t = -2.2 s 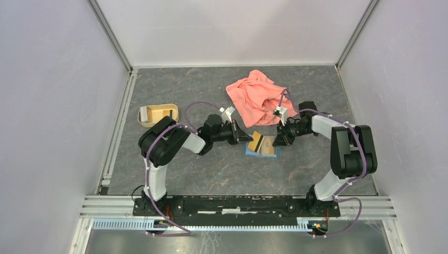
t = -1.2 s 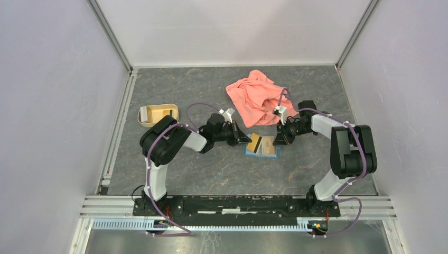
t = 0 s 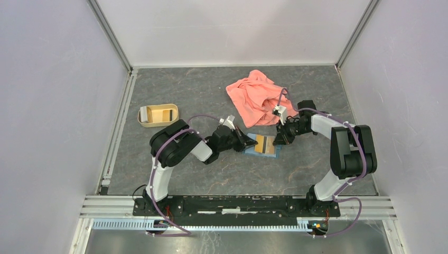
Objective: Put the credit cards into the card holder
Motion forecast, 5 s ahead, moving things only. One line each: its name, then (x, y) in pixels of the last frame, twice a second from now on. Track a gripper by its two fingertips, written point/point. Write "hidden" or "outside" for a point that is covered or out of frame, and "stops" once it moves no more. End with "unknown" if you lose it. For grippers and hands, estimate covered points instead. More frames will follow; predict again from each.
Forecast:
gold card with black stripe: (262, 145) (263, 146) (264, 147) (266, 147) (267, 147) (269, 147) (270, 147) stops
robot's left gripper: (258, 143)/(258, 143) (262, 148)/(262, 147) (258, 147)/(261, 146) (259, 147)/(260, 147) (259, 147)/(259, 147) (265, 147)/(265, 147) (267, 146)/(267, 146) (265, 144)/(266, 144) (264, 148)/(267, 147) stops
robot's right gripper: (274, 143)/(274, 143) (274, 143)/(274, 142) (274, 140)/(275, 138) (275, 140)/(276, 139) (277, 140)/(278, 139) (277, 140)/(278, 139) (280, 139)/(280, 138) (281, 138)/(282, 136) (280, 143)/(281, 142) stops

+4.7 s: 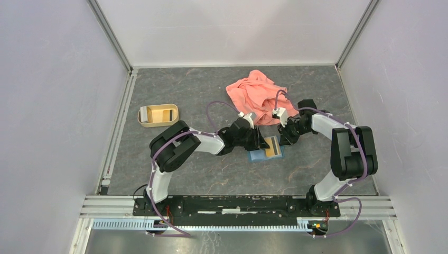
robot's left gripper: (266, 148)/(269, 147) (268, 148)/(271, 148) (266, 147)/(270, 147) (246, 123)/(257, 127) (161, 95)/(180, 93) (135, 112)/(153, 109) (134, 118)/(150, 115) (133, 117)/(148, 114) (135, 118)/(147, 115) (136, 118)/(146, 116) (136, 115)/(144, 114)
robot's right gripper: (280, 144)/(280, 142) (280, 143)/(281, 142) (286, 139)/(288, 136) (287, 131)/(289, 127) (279, 119)/(285, 106) (275, 130)/(279, 119) (275, 132)/(279, 120) stops

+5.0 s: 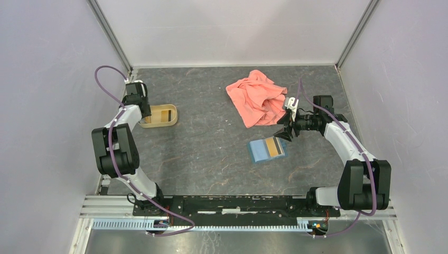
gold card with printed front: (147, 115) (147, 115) (146, 115) (147, 115) (163, 108) (208, 112) (243, 122) (256, 126) (262, 131) (267, 137) (271, 143)
robot's left gripper: (136, 115)/(144, 114) (141, 114)/(142, 114) (143, 113)/(143, 113) (144, 110)/(144, 110) (153, 100)/(153, 100) (204, 112)/(204, 112) (239, 122)/(239, 122) (253, 125)/(253, 125) (254, 125)/(254, 125) (235, 117)/(244, 121) (226, 126)/(239, 131)
robot's right gripper: (274, 134)/(277, 122) (274, 134)/(277, 123) (274, 134)/(277, 123) (274, 135)/(277, 123) (273, 135)/(275, 124) (265, 138)/(267, 127) (261, 133)/(263, 128) (261, 128)/(263, 124) (263, 124)/(263, 124) (264, 125)/(264, 125) (275, 139)/(275, 139)

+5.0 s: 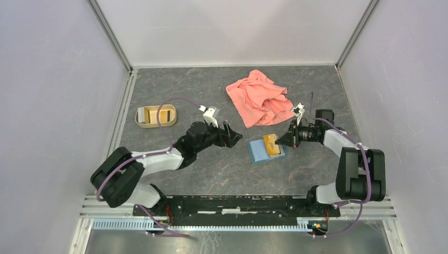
robot's left gripper: (230, 133)/(242, 136) (241, 151)/(251, 151) (248, 150)/(257, 149) (251, 149)/(256, 148) (252, 149)/(256, 148) (252, 149)/(257, 148) stops

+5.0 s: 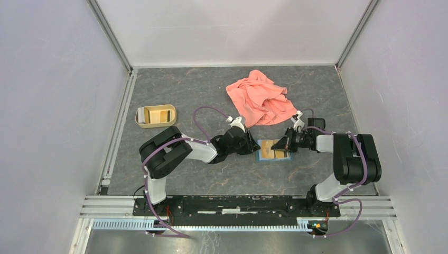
robot's left gripper: (256, 149)/(260, 148) (256, 149)/(260, 149) (253, 152)/(257, 151) (229, 133)/(242, 134) (230, 137)/(244, 142) (242, 154)/(253, 156) (245, 155)/(255, 156) (246, 157)/(257, 156) (250, 154)/(260, 151) (250, 150)/(261, 147) (244, 149)/(256, 146)
robot's right gripper: (272, 147)/(272, 147) (271, 145)/(273, 145) (274, 144)/(277, 143) (282, 128)/(286, 122) (288, 138)/(294, 120) (295, 149)/(292, 136) (294, 150)/(292, 142) (293, 145)/(293, 145) (286, 145)/(286, 145) (285, 149)/(285, 149) (286, 151)/(286, 151)

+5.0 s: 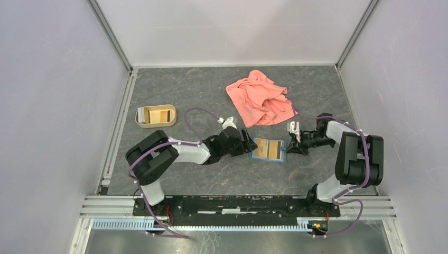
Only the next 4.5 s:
gold card with printed front: (262, 148) (264, 147) (266, 147) (268, 147) (271, 147) hidden hidden hidden hidden hidden
blue card holder: (269, 149) (270, 149) (271, 149) (272, 149) (274, 149) (277, 150) (276, 153) stops
robot's left gripper: (244, 149)/(256, 146) (251, 151)/(262, 148) (257, 153)/(265, 150) (259, 155)/(266, 152) (265, 152)/(271, 149) (273, 150)/(278, 147) (275, 150)/(280, 147) (275, 151)/(279, 148) (276, 151)/(278, 150) (278, 153)/(279, 152)
robot's right gripper: (286, 151)/(286, 151) (287, 151)/(287, 151) (287, 151)/(287, 151) (287, 151)/(287, 151) (287, 151)/(287, 151) (286, 152)/(286, 152) (285, 156)/(285, 156) (284, 160)/(284, 160) (285, 159)/(286, 157) (290, 159)/(290, 148)

